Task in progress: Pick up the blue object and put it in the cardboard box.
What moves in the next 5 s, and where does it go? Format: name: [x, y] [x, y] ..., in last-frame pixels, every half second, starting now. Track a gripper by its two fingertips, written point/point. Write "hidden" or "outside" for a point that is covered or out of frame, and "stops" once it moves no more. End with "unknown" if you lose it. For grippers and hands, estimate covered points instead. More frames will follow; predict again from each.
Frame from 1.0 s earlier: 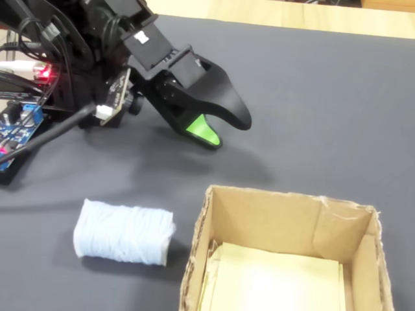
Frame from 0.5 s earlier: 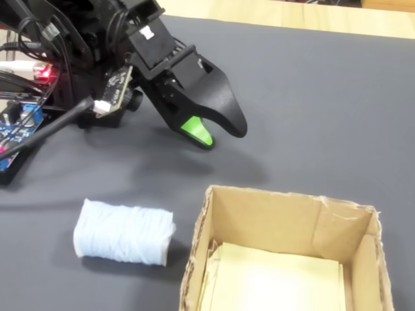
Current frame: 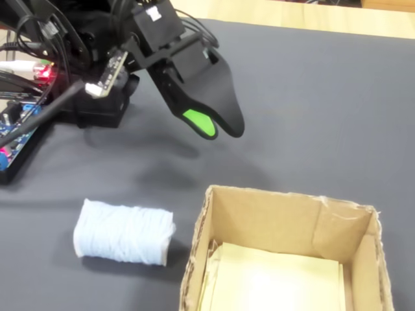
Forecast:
light blue yarn spool: [124, 233] [124, 233] [124, 233] [124, 233] [124, 233] [121, 246] [115, 238] [158, 215] [213, 190] [267, 255] [326, 287]
gripper: [240, 137]/[220, 134] [225, 139]/[213, 130] [183, 164]/[182, 145] [159, 203]/[166, 176] [131, 246]/[146, 211] [131, 273]/[140, 248] [132, 264]/[138, 247] [134, 238]/[140, 235] [227, 172]/[223, 183] [295, 175]/[273, 184] [367, 87]/[330, 115]

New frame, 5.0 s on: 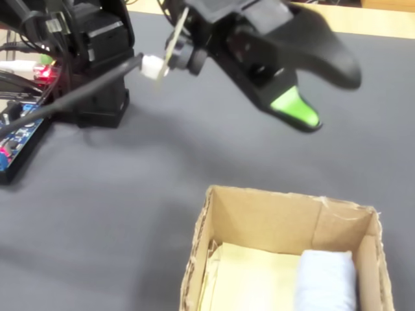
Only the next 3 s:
gripper: [367, 87]/[330, 115] [336, 54]/[304, 83] [295, 75]/[267, 97] [260, 108]/[234, 124] [251, 112]/[226, 129] [248, 116]/[222, 132] [247, 117]/[221, 132]

